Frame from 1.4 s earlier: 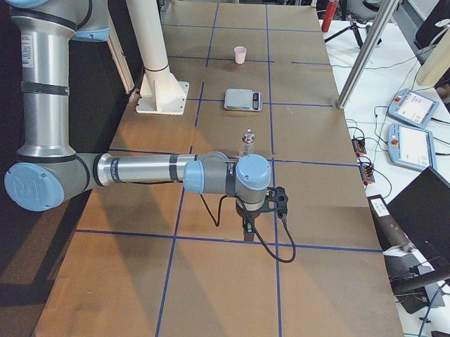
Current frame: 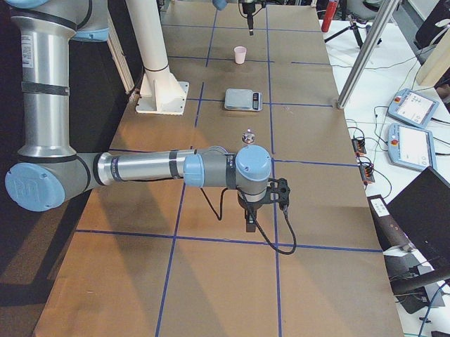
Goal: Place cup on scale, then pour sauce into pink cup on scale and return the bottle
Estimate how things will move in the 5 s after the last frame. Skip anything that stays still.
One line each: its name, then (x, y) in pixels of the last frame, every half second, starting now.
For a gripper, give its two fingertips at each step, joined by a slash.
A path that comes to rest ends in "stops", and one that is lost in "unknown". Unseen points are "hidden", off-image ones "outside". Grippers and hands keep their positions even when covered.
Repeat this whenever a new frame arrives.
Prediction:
pink cup: (240, 55) (240, 55) (240, 55) (241, 52) (243, 49) (244, 48) (243, 61) (241, 74) (243, 83) (243, 87) (242, 90)
robot's left gripper: (252, 30)/(252, 35) (244, 41)/(245, 47) (241, 45)/(241, 51) (239, 47)/(239, 52) (240, 49)/(240, 50) (244, 42)/(244, 43) (248, 48)/(248, 48) (238, 70)/(239, 70) (241, 78)/(241, 78) (240, 85)/(240, 85) (238, 82)/(240, 86)
robot's right gripper: (249, 201)/(250, 226) (250, 200)/(251, 225) (253, 197)/(255, 222) (253, 195)/(255, 220) (254, 195)/(255, 220) (255, 195)/(256, 220) (254, 194)/(256, 219) stops

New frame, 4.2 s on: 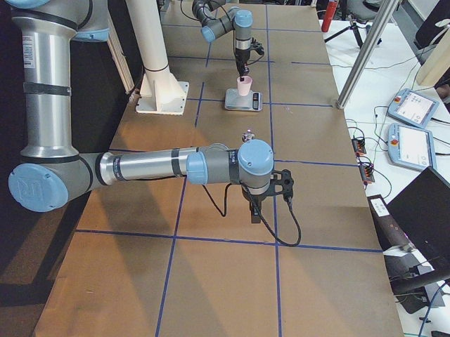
robot's left gripper: (241, 81)/(242, 81) (240, 85)/(240, 86) (237, 78)/(240, 84) (240, 59)/(244, 66) (251, 41)/(255, 46) (262, 23)/(264, 29) (267, 9)/(267, 17) (267, 3)/(264, 12) outside/(261, 6) stops
robot's right gripper: (254, 192)/(255, 217) (254, 191)/(256, 216) (257, 189)/(259, 214) (256, 166)/(258, 190) (244, 123)/(241, 143) (233, 115)/(228, 132) (232, 125)/(228, 140) (238, 137)/(234, 151) (243, 138)/(240, 153) (244, 140)/(241, 154) (246, 143)/(243, 156)

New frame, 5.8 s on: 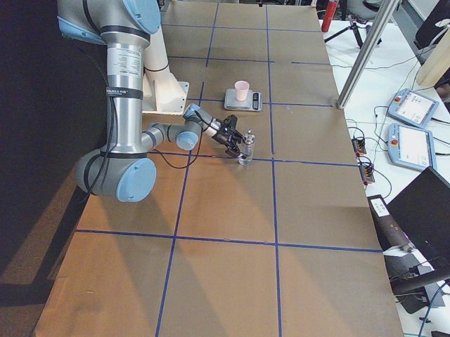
clear glass sauce bottle: (247, 147) (249, 132) (252, 116) (254, 102) (252, 98) (253, 95) (253, 92) (255, 90) (256, 88) stops
robot's right gripper: (247, 146)/(245, 158) (250, 138)/(249, 147) (251, 121)/(253, 128) (253, 108)/(258, 110) (251, 103)/(256, 100) (250, 100)/(254, 92) (252, 98)/(256, 87) (257, 96)/(260, 83) (259, 94)/(262, 81) (259, 93)/(262, 80) (256, 99)/(259, 88)

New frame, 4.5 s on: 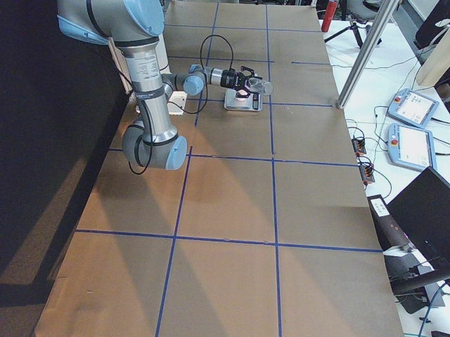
clear glass sauce bottle: (258, 86) (255, 86) (253, 86) (251, 87) (254, 103) (258, 119) (260, 132) (254, 138) (250, 141) stops
robot's right gripper: (259, 93)/(263, 80) (257, 99)/(260, 87) (253, 98)/(256, 91) (250, 93)/(254, 92) (255, 98)/(258, 103) (262, 118)/(263, 127) (259, 133)/(260, 143) (253, 140)/(254, 150) (250, 140)/(250, 150) stops

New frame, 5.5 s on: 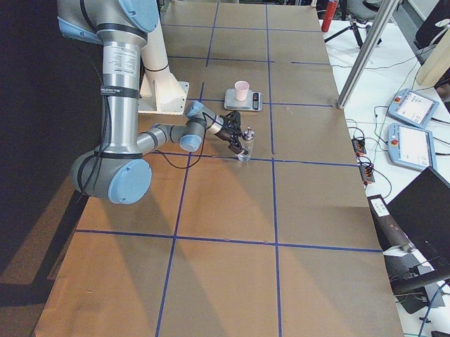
robot's left gripper: outside outside outside outside outside outside/(257, 3) outside/(254, 4) outside stops
robot's right gripper: (247, 140)/(247, 153) (240, 137)/(241, 151) (229, 143)/(229, 156) (222, 139)/(223, 152) (226, 149)/(231, 167) (231, 194)/(237, 217) (237, 211)/(241, 235) (236, 216)/(239, 242) (235, 216)/(236, 242) (238, 214)/(238, 240) (241, 212)/(240, 238)

